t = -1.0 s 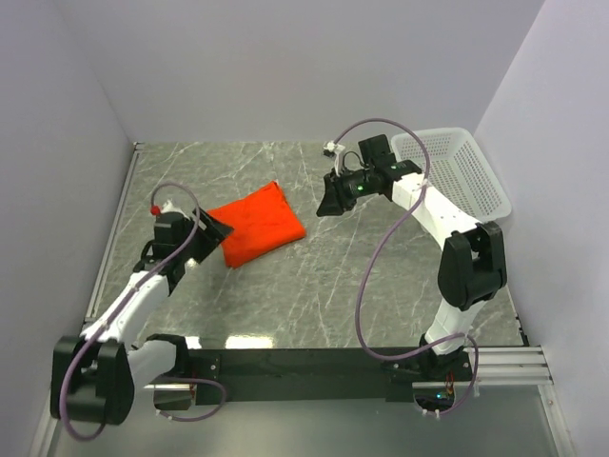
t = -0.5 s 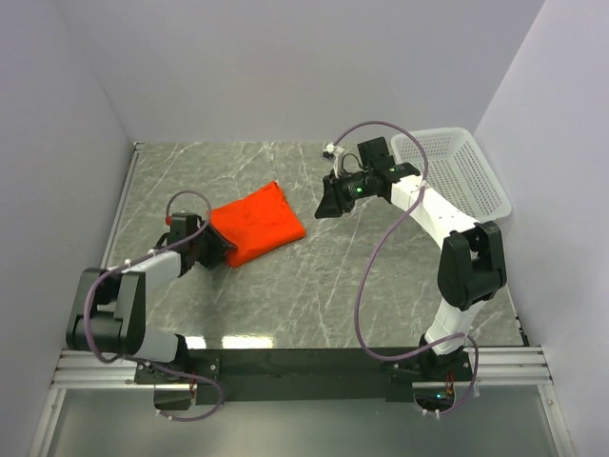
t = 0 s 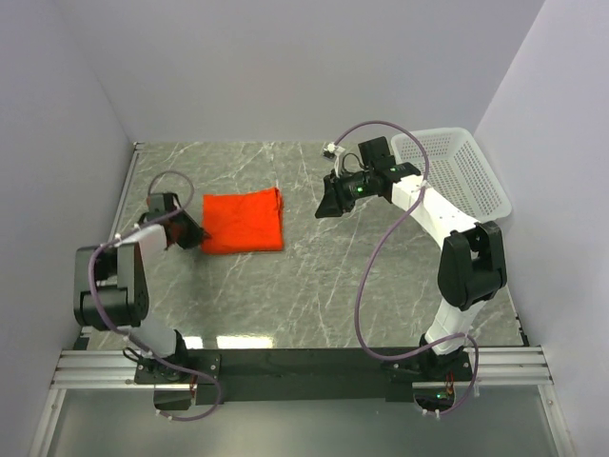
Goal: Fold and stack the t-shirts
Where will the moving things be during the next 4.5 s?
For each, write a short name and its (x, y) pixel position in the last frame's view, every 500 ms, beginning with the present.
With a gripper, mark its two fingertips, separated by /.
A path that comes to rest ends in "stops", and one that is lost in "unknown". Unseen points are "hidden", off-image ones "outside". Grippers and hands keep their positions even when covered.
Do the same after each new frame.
folded orange t-shirt: (243, 222) (206, 204) (180, 196) stops
robot's left gripper: (207, 237)/(209, 236) (166, 213)/(168, 212) (138, 209)/(148, 203) (155, 171)/(158, 169) (203, 175)/(203, 175) (215, 182)/(215, 182) (170, 144)/(198, 135) (168, 210)/(198, 204) (178, 223)/(209, 220) (178, 223)/(208, 219)
robot's right gripper: (315, 215)/(319, 210) (316, 215)/(319, 210) (316, 217)/(320, 212) (317, 217)/(320, 212) (320, 214)/(324, 210) (323, 213)/(326, 209) (330, 212)/(334, 207) (391, 204)/(424, 188) (432, 211)/(469, 219) (441, 218)/(476, 230)

